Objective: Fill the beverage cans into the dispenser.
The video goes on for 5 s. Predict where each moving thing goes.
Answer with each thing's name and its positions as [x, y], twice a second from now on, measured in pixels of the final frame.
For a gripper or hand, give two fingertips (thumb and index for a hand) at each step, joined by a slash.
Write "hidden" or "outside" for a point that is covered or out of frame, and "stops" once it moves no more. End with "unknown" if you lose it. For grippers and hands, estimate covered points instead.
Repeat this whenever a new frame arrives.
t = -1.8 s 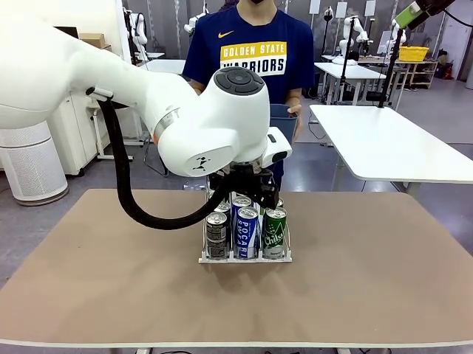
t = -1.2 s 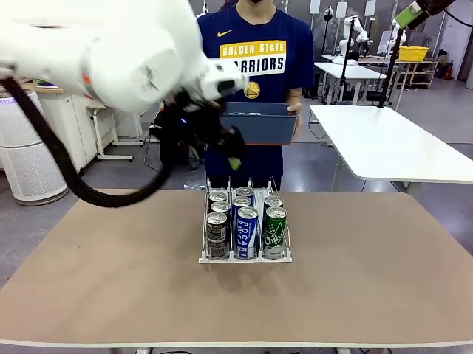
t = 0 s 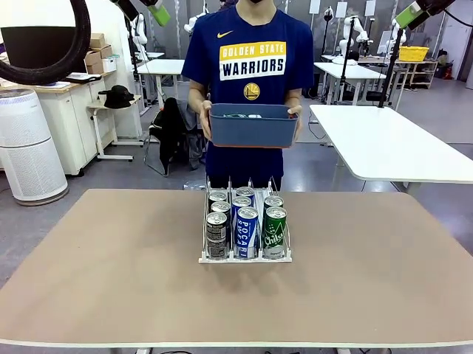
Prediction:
green soda can: [242, 122] [243, 122] [244, 121] [245, 119] [246, 119] [272, 75] [312, 63] [333, 73] [333, 85] [340, 88] [343, 87]
blue plastic bin: [253, 125] [253, 126] [253, 125] [253, 122] [254, 124] [251, 122] [233, 124] [218, 128] [220, 130] [234, 130] [240, 129]
hand on the left: [211, 106]/[210, 132] [211, 107]/[211, 133] [219, 111]/[211, 131] [218, 111]/[211, 131] [219, 109]/[211, 131] [217, 107]/[207, 128] [202, 107]/[189, 126] [186, 110]/[174, 129] [189, 113]/[176, 131] [202, 113]/[190, 132] [207, 113]/[196, 133]
hand on the right: [288, 111]/[297, 133] [289, 112]/[298, 133] [290, 111]/[299, 132] [290, 108]/[319, 130] [242, 103]/[251, 119] [277, 70]/[270, 80] [306, 62]/[317, 71] [318, 69]/[345, 82] [319, 77]/[345, 94] [326, 78]/[352, 96] [329, 77]/[355, 96]

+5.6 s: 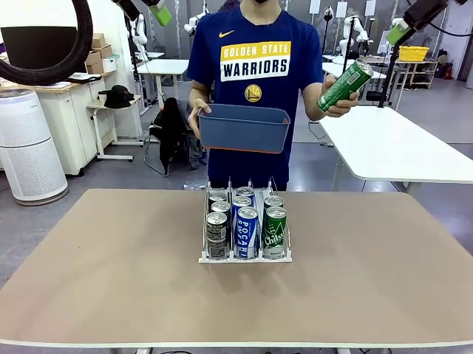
green soda can: [345, 86] [347, 84] [350, 83] stops
robot's right gripper: [397, 42]/[389, 41] [388, 54]/[380, 54] [381, 59]/[371, 59] [375, 62]/[366, 62] [372, 70]/[362, 69] [369, 76]/[360, 74] [366, 77]/[358, 75] [360, 81]/[358, 80] [364, 80]/[358, 79] stops

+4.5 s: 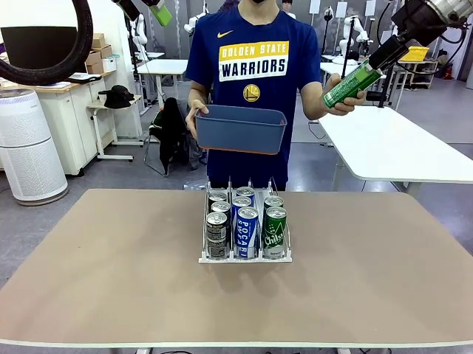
green soda can: [352, 85] [352, 85] [352, 85] [352, 86] [352, 86] [352, 86] [353, 88] [354, 91] [359, 114] [369, 166] [375, 183]
blue plastic bin: [241, 129] [242, 128] [242, 129] [242, 129] [237, 129] [234, 130] [237, 129] [245, 127] [249, 126] stops
hand on the left: [208, 112]/[197, 133] [208, 112]/[197, 133] [208, 112]/[197, 133] [209, 113]/[198, 133] [204, 112]/[193, 133] [199, 113]/[189, 135] [203, 113]/[193, 135] [210, 111]/[201, 133] [215, 110]/[206, 132] stops
hand on the right: [336, 74]/[364, 94] [336, 74]/[364, 94] [336, 74]/[364, 94] [335, 73]/[366, 95] [334, 72]/[368, 103] [339, 71]/[371, 103] [327, 80]/[351, 110] [302, 97]/[316, 123] [288, 108]/[295, 132] stops
robot's right gripper: [364, 80]/[358, 79] [364, 80]/[358, 79] [364, 80]/[358, 79] [363, 80]/[358, 79] [363, 81]/[358, 80] [363, 81]/[358, 80] [363, 81]/[358, 80] [364, 83]/[358, 81] [376, 100]/[367, 95] [390, 155]/[381, 156] [385, 176]/[378, 177]

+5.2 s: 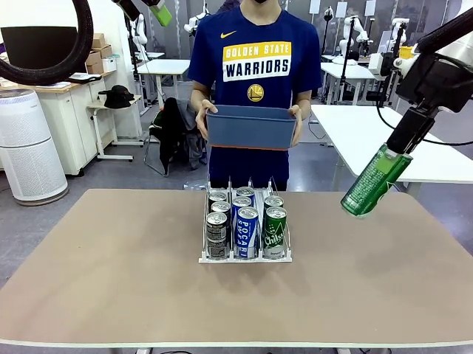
green soda can: [375, 181] [363, 195] [347, 210] [320, 224] [305, 226] [301, 227] [296, 227] [292, 227] [287, 227] [283, 226] [281, 230]
green soda can: [274, 232] [274, 232] [274, 232] [274, 232] [274, 232] [274, 232] [274, 231] [273, 230] [270, 226] [269, 220] [269, 218]
green soda can: [273, 220] [273, 220] [273, 220] [273, 220] [273, 220] [272, 219] [272, 219] [272, 218] [272, 215] [271, 210] [270, 207]
robot's right gripper: [387, 171]/[380, 171] [384, 173]/[376, 174] [363, 200]/[348, 207] [330, 212]/[315, 221] [316, 221]/[301, 229] [316, 223]/[301, 231] [312, 219]/[295, 225] [304, 222]/[286, 226] [299, 221]/[281, 224] [295, 218]/[277, 221] [292, 224]/[275, 228]

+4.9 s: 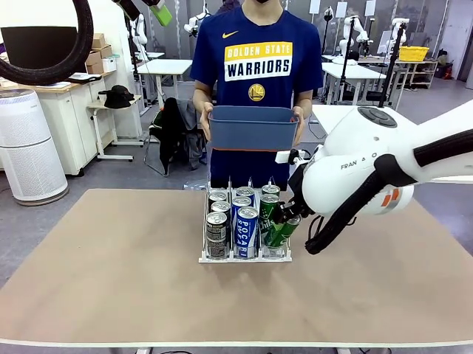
robot's right gripper: [293, 223]/[276, 227] [289, 225]/[269, 229] [290, 212]/[263, 219] [290, 187]/[264, 195] [300, 181]/[276, 192] [298, 181]/[275, 191] [315, 132]/[294, 142] [335, 74]/[316, 79] [344, 34]/[326, 36] [347, 29]/[328, 32] [347, 30]/[328, 32]

